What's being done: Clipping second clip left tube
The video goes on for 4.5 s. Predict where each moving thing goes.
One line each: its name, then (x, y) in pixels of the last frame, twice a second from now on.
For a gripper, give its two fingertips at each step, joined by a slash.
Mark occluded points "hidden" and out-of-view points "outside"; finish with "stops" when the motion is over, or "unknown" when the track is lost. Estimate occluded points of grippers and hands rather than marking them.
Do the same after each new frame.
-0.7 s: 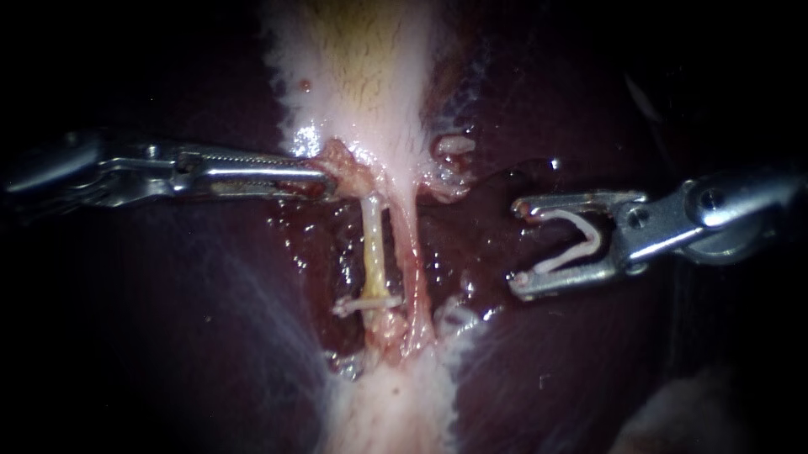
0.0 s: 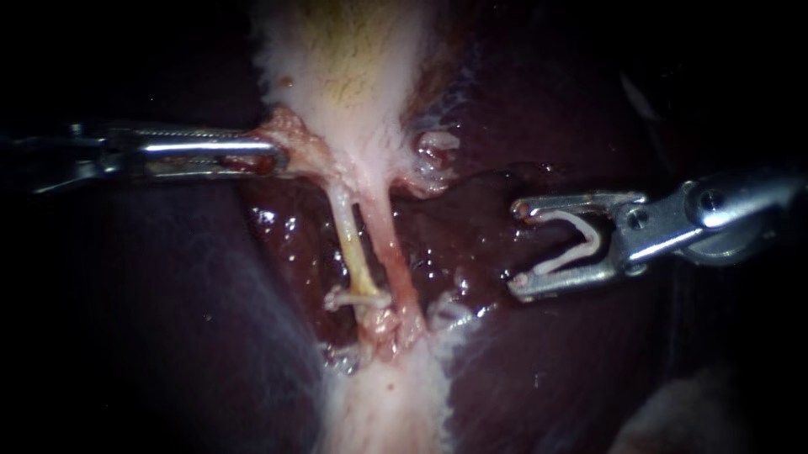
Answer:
white surgical clip: (567, 241) (531, 261) (496, 275) (460, 277) (424, 279) (396, 277) (375, 280) (355, 299) (346, 323) (340, 331)
closed white clip: (357, 300) (353, 299) (350, 299) (350, 298) (350, 298) (349, 297) (347, 297) (343, 304) (336, 321) (335, 333)
yellowish duct: (353, 251) (347, 249) (343, 248) (343, 248) (343, 248) (343, 248) (343, 249) (342, 255) (336, 266) (334, 274)
left gripper: (287, 149)/(284, 168) (276, 149)/(273, 169) (269, 149)/(267, 169) (271, 149)/(268, 170) stops
right gripper: (514, 208)/(511, 288) (480, 231)/(474, 310) (447, 246)/(440, 324) (417, 251)/(408, 324) (386, 255)/(377, 323) (363, 253)/(354, 318) (345, 256)/(336, 320) (319, 277)/(313, 342) (300, 299)/(297, 367) (292, 317)/(291, 370)

